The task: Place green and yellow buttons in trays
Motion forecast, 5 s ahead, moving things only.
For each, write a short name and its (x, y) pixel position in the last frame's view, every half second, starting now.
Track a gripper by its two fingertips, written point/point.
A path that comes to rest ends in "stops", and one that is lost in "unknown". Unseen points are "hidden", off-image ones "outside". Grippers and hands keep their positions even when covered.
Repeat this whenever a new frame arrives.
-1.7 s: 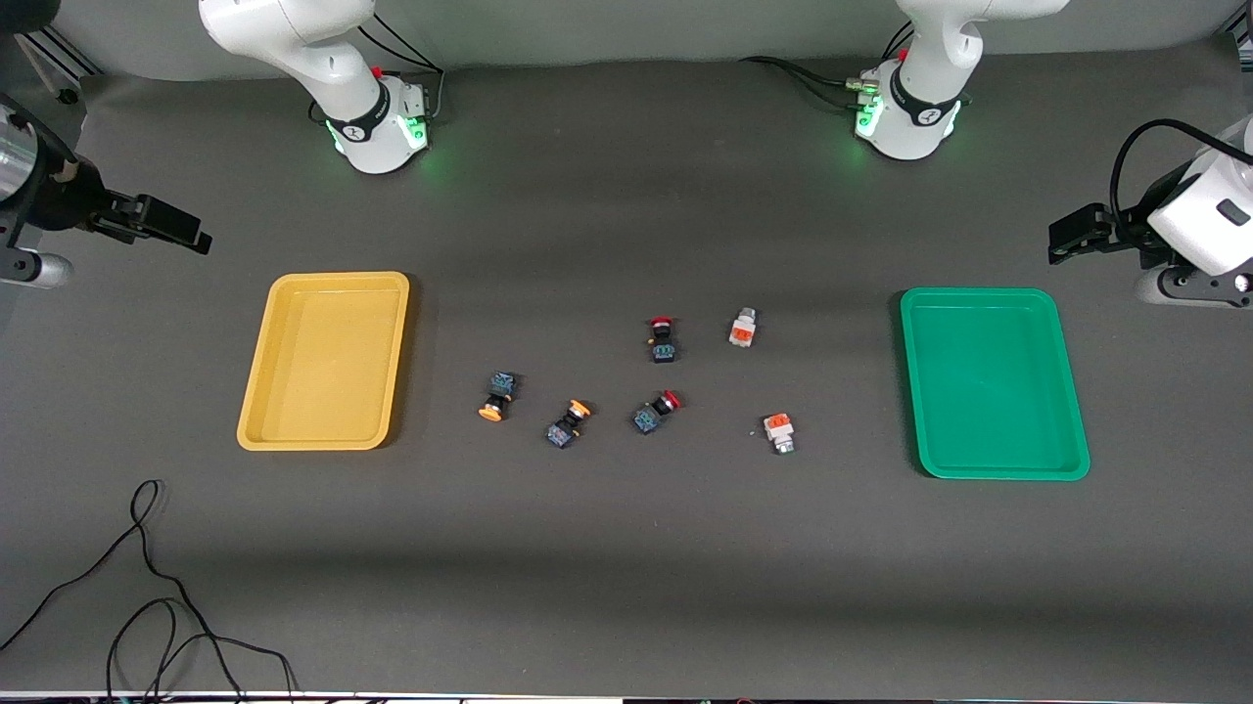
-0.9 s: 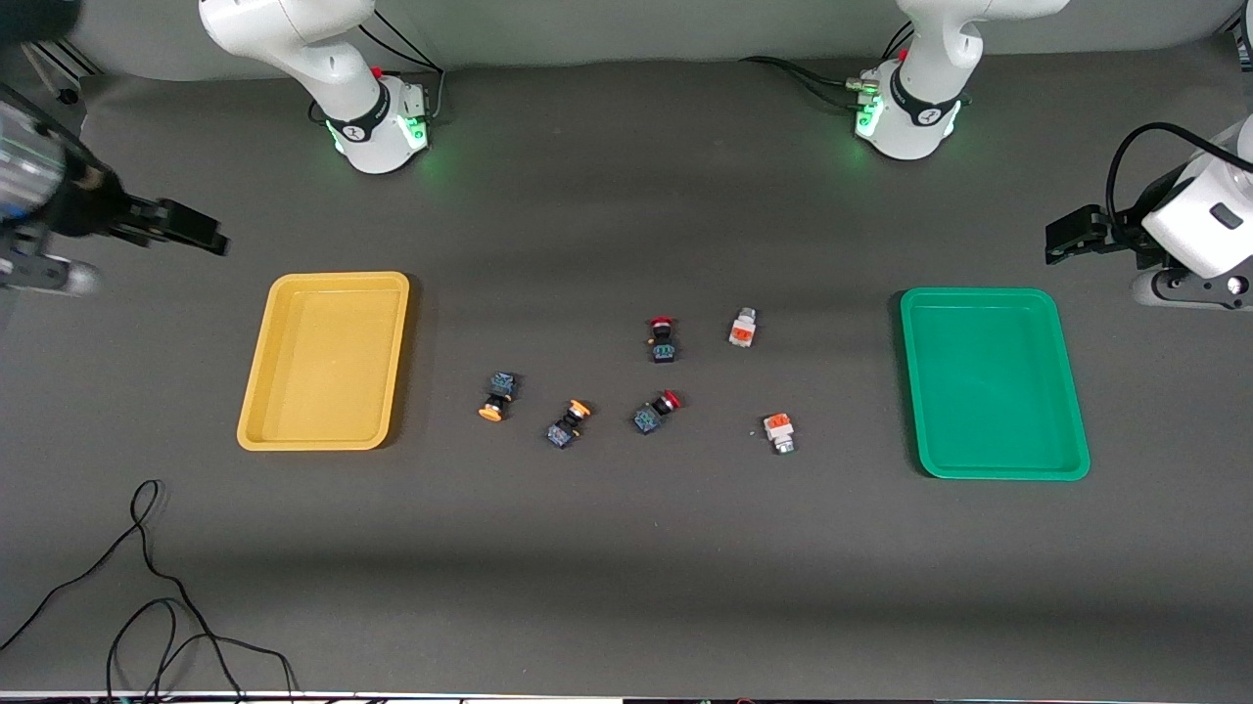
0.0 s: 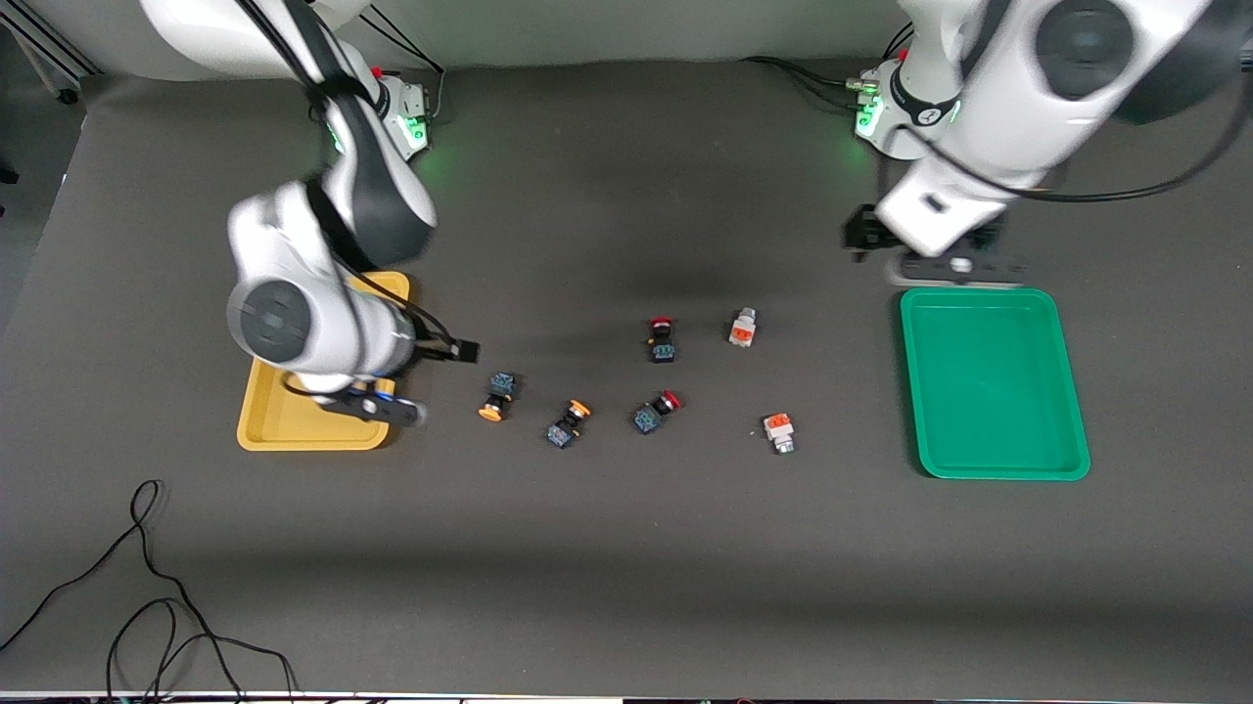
yellow-capped black button: (497, 397) (497, 397) (497, 397) (498, 397) (407, 376) (303, 356) (291, 359) (301, 364) hidden (303, 366) (303, 366)
white and orange button: (742, 327) (742, 327) (742, 327) (742, 327) hidden hidden hidden hidden (957, 336) (973, 363) (966, 385)
robot's left gripper: (862, 256)/(935, 259) (744, 248)/(811, 249) (719, 264)/(778, 268) (715, 296)/(767, 302) (716, 315)/(765, 323) (726, 326)/(768, 332) (733, 336)/(754, 338) (756, 351)/(780, 348) (900, 347)/(927, 343) (999, 371)/(1025, 368) (954, 391)/(977, 390)
robot's right gripper: (404, 340)/(463, 351) (439, 382)/(489, 397) (461, 395)/(507, 411) (487, 399)/(511, 409) (413, 392)/(430, 399) (282, 357)/(298, 361) (284, 369)/(306, 375) (283, 377)/(326, 390) (416, 381)/(460, 407) (519, 395)/(557, 429) (541, 414)/(572, 443)

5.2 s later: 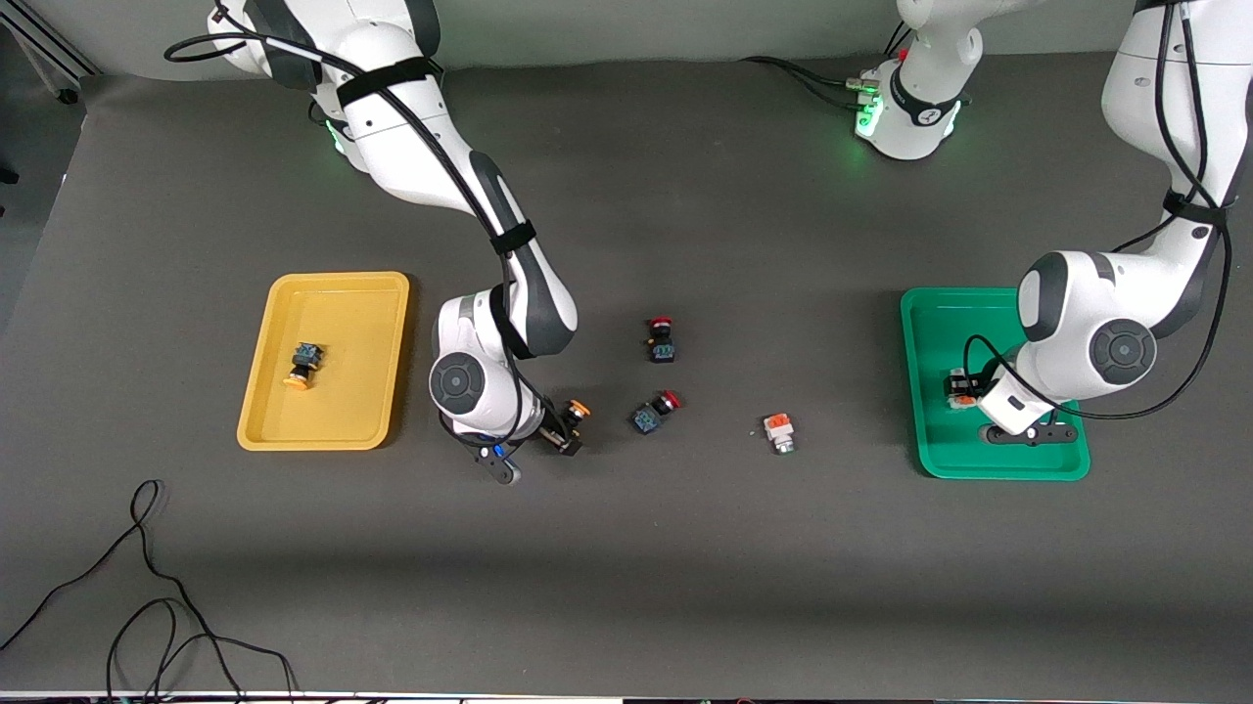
yellow-capped black button: (568, 422) (516, 414) (328, 356) (330, 358) (354, 363) (368, 366) stops
white and orange button: (779, 432) (779, 432) (779, 432) (779, 432) hidden hidden (779, 440) (894, 419) (1036, 392) (1040, 387) (1021, 385)
robot's left gripper: (951, 392)/(981, 391) (987, 393)/(1047, 390) (933, 408)/(997, 404) (774, 415)/(830, 399) (763, 431)/(813, 411) (761, 430)/(797, 418) (774, 441)/(796, 433) (862, 411)/(888, 403) (1021, 377)/(1049, 375) (1024, 380)/(1048, 381) (1010, 377)/(1048, 379)
robot's right gripper: (544, 416)/(571, 442) (513, 418)/(530, 433) (315, 360)/(336, 369) (302, 360)/(321, 366) (340, 368)/(369, 379) (261, 357)/(308, 369) (138, 316)/(194, 325) (94, 302)/(156, 307) (138, 279)/(202, 283) (142, 258)/(211, 266) (115, 246)/(188, 251)

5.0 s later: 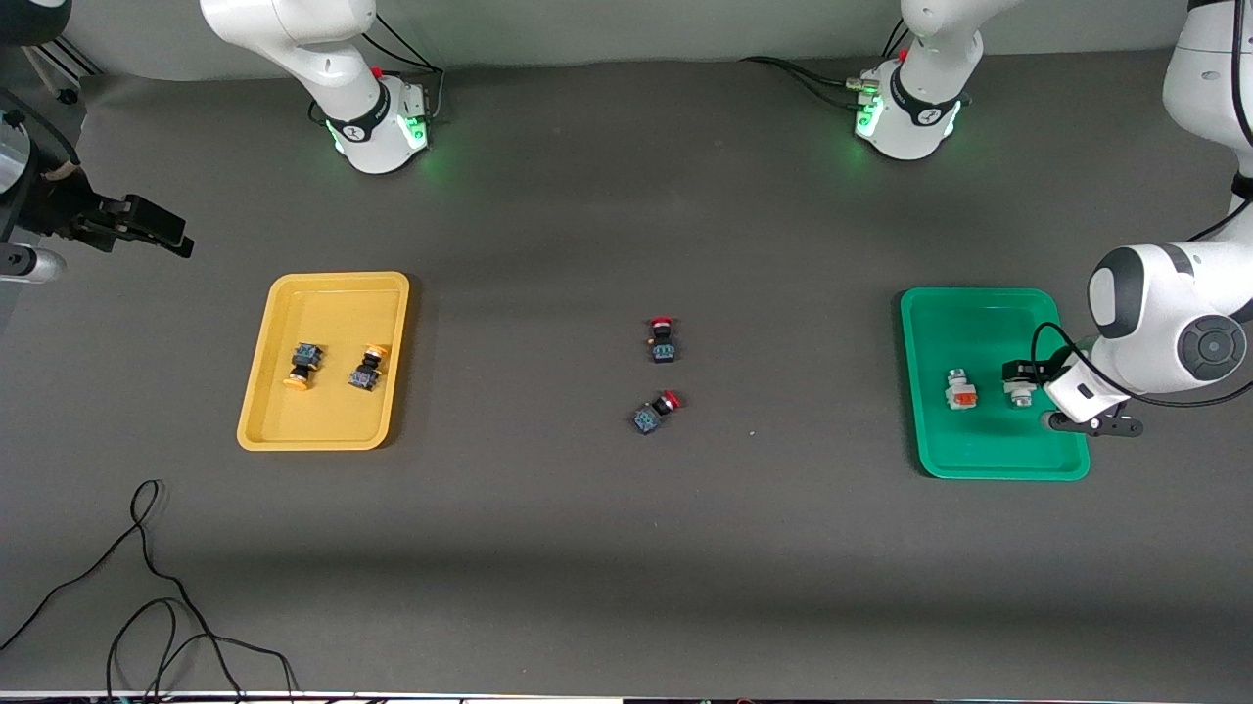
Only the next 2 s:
robot's left gripper: (1009, 376)/(1049, 379) (1073, 356)/(1137, 360) (1102, 302)/(1180, 307) (1041, 267)/(1123, 273) (1038, 258)/(1119, 265)
robot's right gripper: (115, 245)/(187, 251) (123, 248)/(192, 246) (103, 253)/(171, 250) (92, 252)/(160, 250) (89, 244)/(159, 240)

